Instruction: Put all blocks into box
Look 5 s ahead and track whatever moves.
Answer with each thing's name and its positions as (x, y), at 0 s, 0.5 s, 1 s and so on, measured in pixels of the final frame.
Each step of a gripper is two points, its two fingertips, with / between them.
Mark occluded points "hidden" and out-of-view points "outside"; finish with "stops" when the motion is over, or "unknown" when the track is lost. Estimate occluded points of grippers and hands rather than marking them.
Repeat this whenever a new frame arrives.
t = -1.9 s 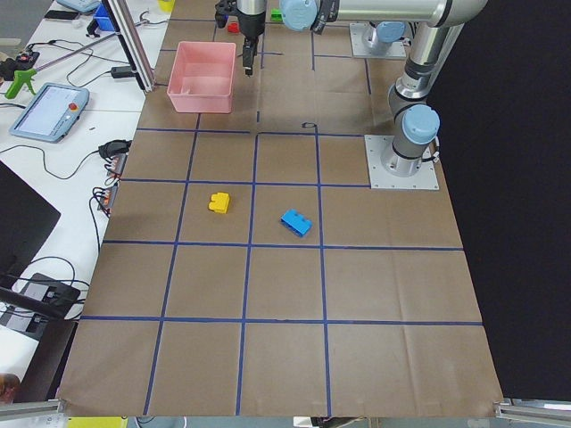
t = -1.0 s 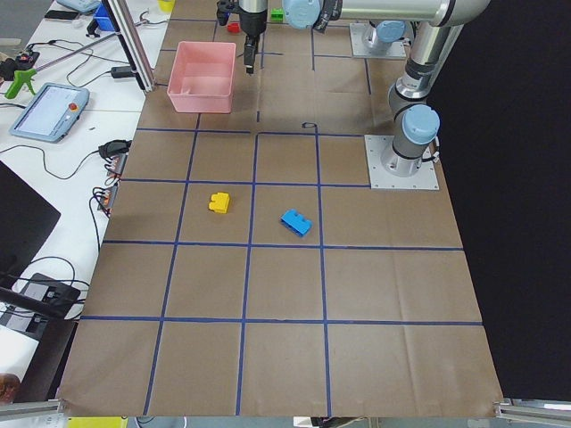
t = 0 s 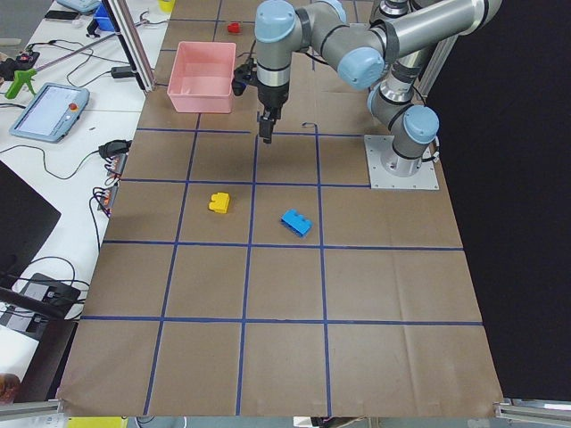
robot's left gripper: (268, 143)/(277, 121) (290, 173)/(310, 154) (292, 186)/(314, 169) (289, 204)/(309, 187) (286, 216)/(306, 201) (281, 225)/(299, 209) (285, 225)/(302, 209) (288, 228)/(305, 212) (289, 226)/(306, 210) (289, 226)/(305, 211) (291, 225)/(302, 214)
robot's right gripper: outside outside outside outside outside (273, 6)/outside (275, 13)/(274, 2) (278, 17)/(277, 7) (279, 19)/(278, 10) stops

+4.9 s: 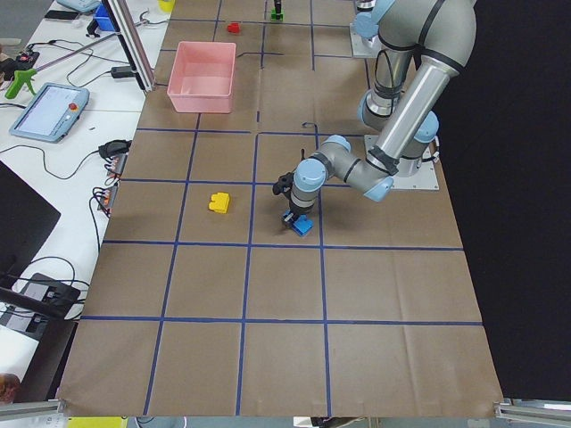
blue block: (298, 223) (297, 224) (282, 222) (241, 182) (222, 150) (203, 119) (193, 97) (196, 88) (199, 79) (202, 81) (206, 90)
green block: (277, 15) (277, 11) hidden hidden hidden hidden hidden hidden (220, 69) stops
robot's left gripper: (291, 225)/(302, 214) (290, 226)/(301, 215) (269, 222)/(281, 211) (229, 183)/(242, 171) (210, 151)/(220, 138) (189, 116)/(194, 103) (191, 97)/(192, 85) (193, 89)/(192, 77) (196, 85)/(194, 74) (199, 81)/(196, 70) (195, 82)/(192, 66)
robot's right gripper: (279, 19)/(278, 13) (278, 14)/(278, 8) outside outside outside (218, 18)/(220, 16) (217, 39)/(220, 38) (211, 38)/(217, 37) (211, 22)/(215, 21) (223, 3)/outside (229, 4)/outside

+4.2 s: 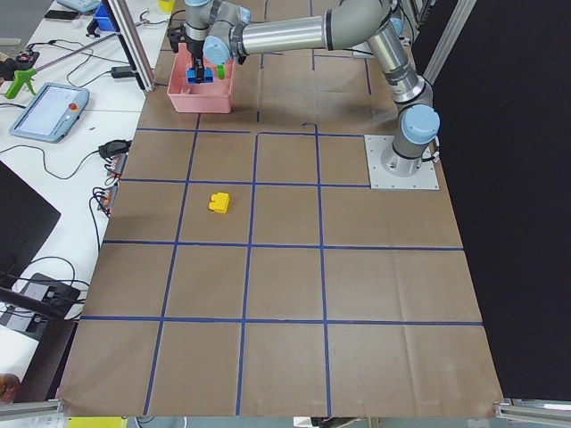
blue block: (200, 76) (204, 84) (208, 93) (208, 94) hidden hidden hidden hidden hidden (208, 94) (208, 94)
red block: hidden hidden hidden (233, 28) (233, 28) (233, 28) (233, 28) (231, 23) (228, 17) (220, 8) (217, 18)
robot's left gripper: (198, 82)/(196, 71) (199, 81)/(196, 67) (190, 86)/(188, 69) (178, 117)/(182, 98) (181, 158)/(188, 136) (190, 185)/(199, 162) (191, 186)/(194, 163) (196, 185)/(187, 163) (214, 184)/(192, 171) (227, 192)/(206, 184) (233, 203)/(210, 196)
robot's right gripper: (214, 13)/(218, 11) (227, 3)/outside (231, 7)/outside (236, 21)/(235, 10) (241, 27)/(238, 17) (239, 32)/(237, 21) (237, 33)/(236, 24) (236, 32)/(236, 28) (231, 18)/(231, 14) (227, 7)/(228, 4) (216, 19)/(219, 16)

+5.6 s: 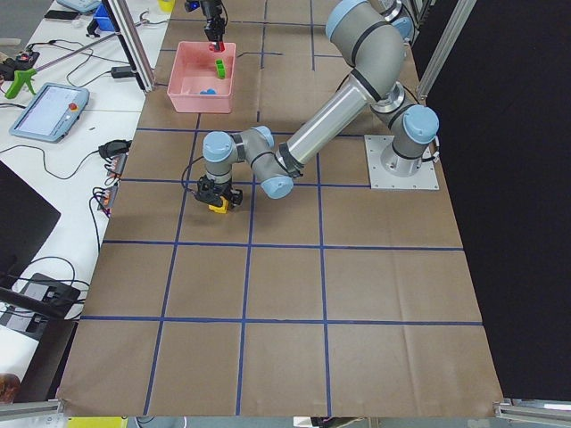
yellow block: (219, 202) (219, 202) (218, 202) (216, 202) (212, 200) (208, 195) (201, 158) (193, 121) (189, 90) (190, 72) (195, 58)
red block: (217, 46) (205, 53) (206, 72) (207, 86) stops
robot's left gripper: (232, 207)/(210, 199) (229, 208)/(208, 200) (228, 207)/(208, 199) (225, 205)/(209, 199) (224, 206)/(207, 200) (216, 199)/(200, 192) (204, 162)/(189, 151) (197, 123)/(184, 110) (195, 95)/(190, 81) (192, 76)/(191, 65) (196, 62)/(197, 52)
robot's right gripper: (219, 51)/(222, 48) (206, 59)/(210, 56) (201, 57)/(209, 51) (203, 42)/(209, 33) (222, 24)/(224, 13) (252, 14)/(253, 3) (266, 12)/outside (279, 2)/outside stops

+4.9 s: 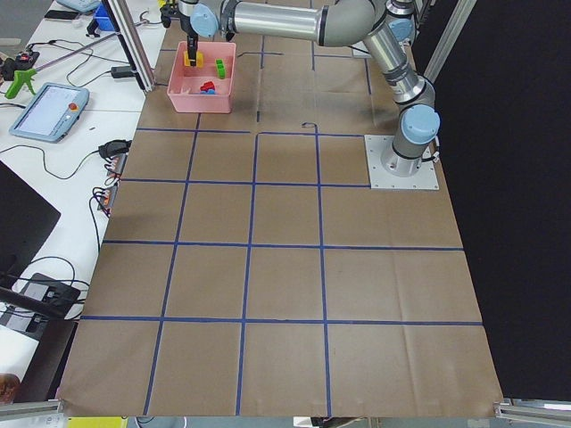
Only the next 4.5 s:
yellow block: (194, 59) (195, 60) (191, 68) (187, 76) stops
robot's left gripper: (195, 63)/(196, 53) (195, 64)/(197, 49) (189, 64)/(190, 48) (190, 81)/(190, 63) (222, 81)/(222, 63) (247, 64)/(248, 47) (251, 66)/(254, 48) (252, 71)/(256, 53) stops

